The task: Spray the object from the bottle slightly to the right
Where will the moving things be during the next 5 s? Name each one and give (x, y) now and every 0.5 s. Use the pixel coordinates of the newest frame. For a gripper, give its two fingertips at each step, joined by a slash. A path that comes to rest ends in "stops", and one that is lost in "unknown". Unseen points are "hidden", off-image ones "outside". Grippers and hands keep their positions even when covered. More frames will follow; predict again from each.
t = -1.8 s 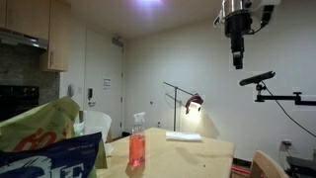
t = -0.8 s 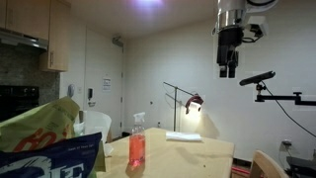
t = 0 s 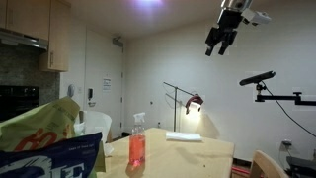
gripper: (219, 54)/(208, 55) (208, 59)/(201, 57) (208, 63)/(202, 63) (205, 73)/(199, 74) (197, 83)/(189, 85) (192, 86)/(185, 88) (187, 90)/(181, 94) (177, 94)/(169, 97) (165, 93)/(158, 96) (162, 103)/(156, 107) (161, 100)/(155, 106)

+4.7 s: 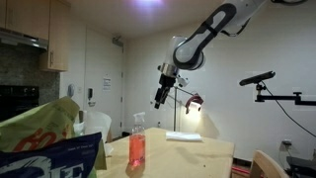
gripper: (162, 103)/(157, 108) (160, 94)/(153, 100) (155, 92)/(146, 97) (143, 110)/(134, 116) (150, 121)/(141, 127) (159, 121)/(151, 126) (161, 119)/(152, 126) (161, 121)/(152, 128) (157, 123)/(149, 129) (153, 123)/(144, 130) (149, 121)/(140, 128)

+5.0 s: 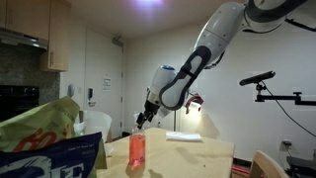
spray bottle with pink liquid: (137, 142) (137, 142) (137, 142) (137, 142) (137, 142) (137, 142) (137, 141) (136, 138) (137, 137) (139, 137) (141, 136)
gripper: (149, 121)/(140, 128) (146, 121)/(137, 128) (147, 119)/(138, 127) (145, 120)/(136, 127) (145, 119)/(136, 127) (144, 118)/(136, 127) (144, 118)/(135, 127) (140, 118)/(134, 124) (138, 120)/(135, 124) (141, 118)/(134, 125) (143, 121)/(135, 130)

